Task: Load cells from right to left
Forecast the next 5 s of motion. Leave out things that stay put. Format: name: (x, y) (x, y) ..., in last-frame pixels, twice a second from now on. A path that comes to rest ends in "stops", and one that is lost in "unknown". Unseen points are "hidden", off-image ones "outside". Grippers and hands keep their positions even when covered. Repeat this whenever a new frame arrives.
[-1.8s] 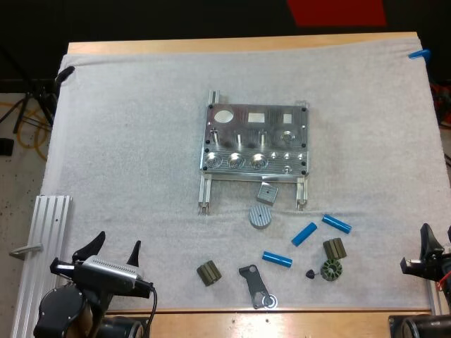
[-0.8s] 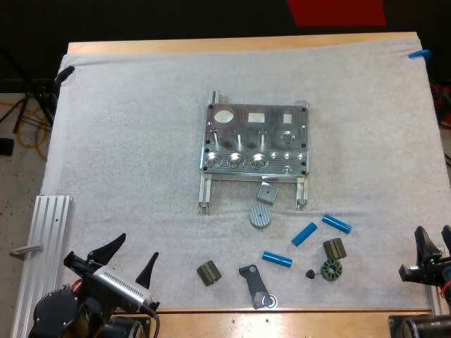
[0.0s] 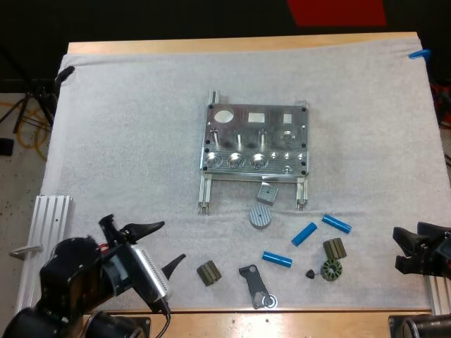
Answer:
blue cylindrical battery cell: (277, 259) (277, 259) (277, 259) (277, 259) (277, 259) (277, 259) (277, 259) (277, 253) (279, 240) (282, 232) (285, 224)
robot's left gripper: (167, 243) (208, 257) (251, 259) (267, 253) (276, 252) (278, 254) (279, 255) (276, 247) (275, 234) (280, 221) (280, 221)
robot's right gripper: (412, 232) (403, 243) (384, 245) (370, 243) (368, 235) (367, 230) (367, 229) (373, 219) (360, 215) (338, 219) (314, 223)

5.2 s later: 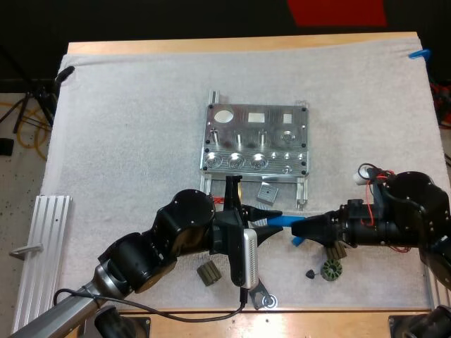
blue cylindrical battery cell: (286, 221) (286, 221) (286, 222) (287, 221) (289, 218) (302, 214) (315, 204) hidden hidden hidden hidden
robot's left gripper: (280, 221) (280, 222) (280, 222) (280, 222) (257, 212) (215, 211) (196, 209) (202, 208) stops
robot's right gripper: (307, 222) (298, 214) (297, 215) (297, 215) (298, 212) (309, 209) (323, 201) (315, 165) (303, 147) stops

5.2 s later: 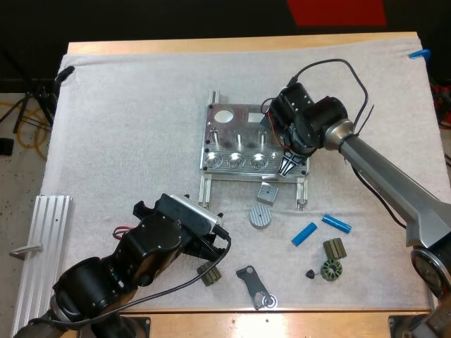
robot's right gripper: (300, 142) (303, 146) (300, 146) (304, 148) (302, 146) (300, 143) (301, 142) (301, 140) (302, 128) (306, 115) (313, 118)

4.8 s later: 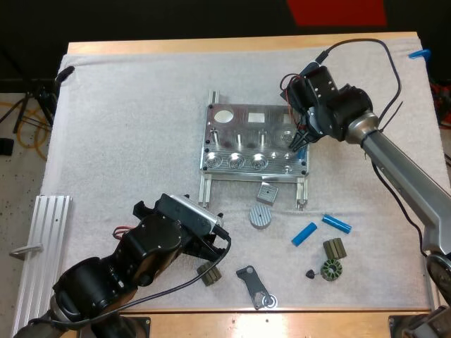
robot's left gripper: (205, 210) (205, 210) (205, 210) (205, 210) (205, 210) (208, 213) (212, 217) (218, 220) (252, 219) (288, 240) (308, 232)
robot's right gripper: (317, 115) (313, 125) (313, 126) (322, 117) (339, 139) (343, 160) (342, 179) (350, 209) (352, 214) (358, 210) (369, 208)

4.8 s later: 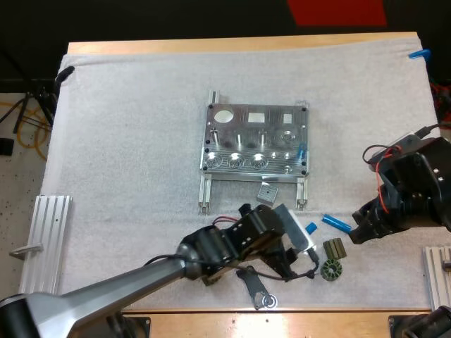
blue cylindrical battery cell: (304, 234) (304, 234) (304, 234) (305, 237) hidden hidden (258, 222) (253, 229) (256, 230) (260, 228) (264, 227)
robot's left gripper: (296, 238) (312, 233) (306, 241) (311, 244) (298, 243) (279, 232) (251, 229) (244, 236) (245, 236) (252, 234) (256, 232)
robot's right gripper: (368, 208) (369, 208) (369, 208) (369, 208) (368, 205) (366, 199) (351, 202) (320, 217) (304, 220) (293, 217) (291, 215)

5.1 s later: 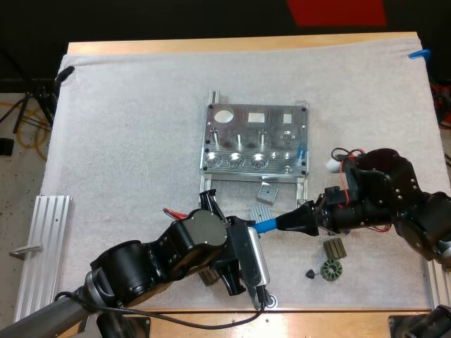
blue cylindrical battery cell: (264, 227) (268, 228) (268, 226) (271, 224) (275, 223) (279, 221) (283, 220) (296, 216) (311, 206) (327, 191) (306, 161)
robot's left gripper: (256, 232) (260, 234) (264, 230) (266, 229) (266, 228) (263, 228) (231, 236) (216, 226) (196, 220) stops
robot's right gripper: (291, 216) (287, 214) (286, 216) (286, 219) (286, 218) (286, 216) (294, 215) (306, 212) (319, 204) (332, 188) (312, 158)

